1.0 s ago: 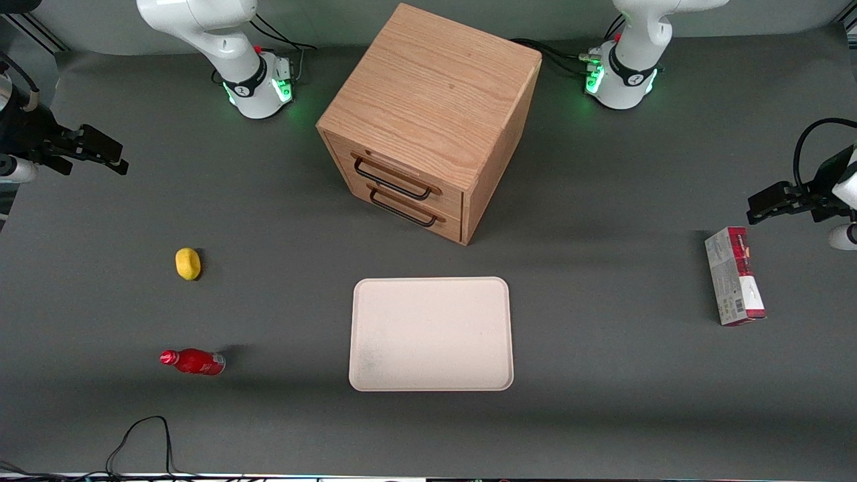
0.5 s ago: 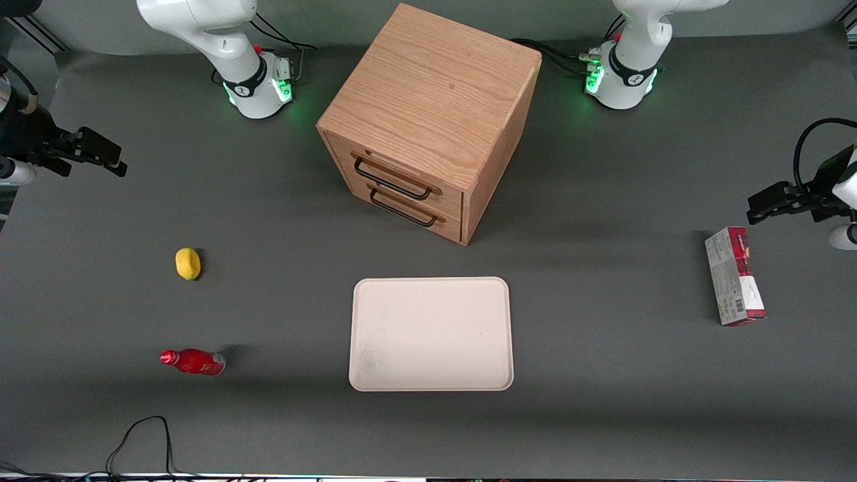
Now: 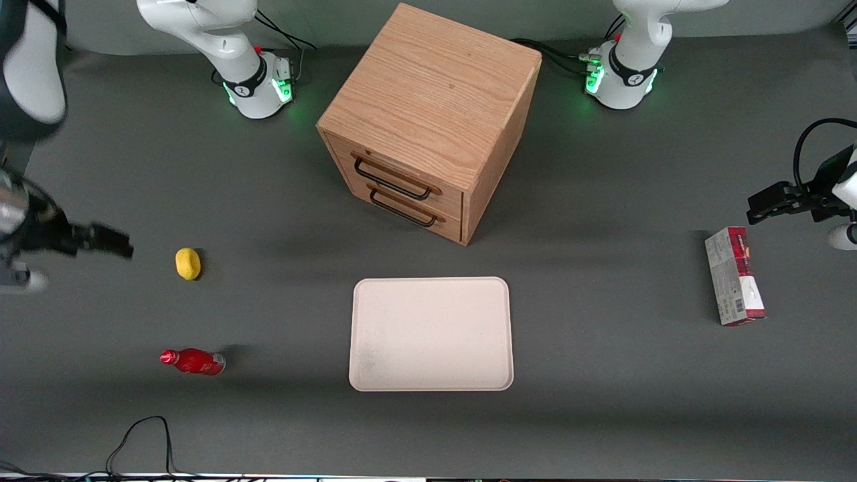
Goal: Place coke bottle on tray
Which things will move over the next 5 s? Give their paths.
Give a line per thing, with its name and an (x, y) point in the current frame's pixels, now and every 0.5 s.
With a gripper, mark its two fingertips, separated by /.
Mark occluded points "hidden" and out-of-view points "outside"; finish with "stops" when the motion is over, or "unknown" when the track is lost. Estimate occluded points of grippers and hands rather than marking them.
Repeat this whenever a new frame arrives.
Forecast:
red coke bottle: (195, 361) (195, 361) (195, 361) (195, 361) (198, 363) (153, 321) (220, 333) (287, 344) (354, 356) (362, 360) (363, 356)
gripper: (81, 256)/(131, 258) (120, 351)/(164, 354) (145, 360)/(187, 361) (159, 359)/(193, 359) (175, 362)/(188, 362) (124, 322)/(141, 322) (217, 298)/(233, 302) (303, 300)/(319, 305) (338, 343)/(352, 347) (346, 349)/(359, 353) (338, 350)/(364, 356)

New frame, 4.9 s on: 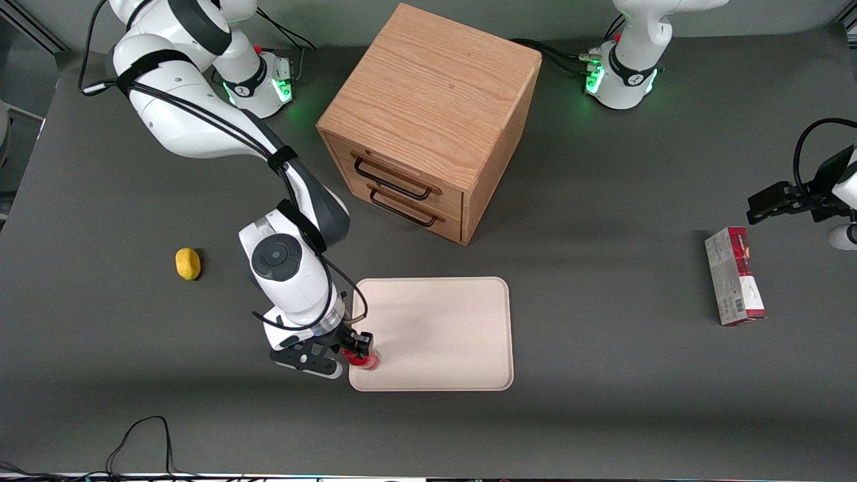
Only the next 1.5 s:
gripper: (341, 350)/(363, 355) (311, 339)/(352, 348) (184, 266)/(232, 267) (103, 200)/(152, 203)

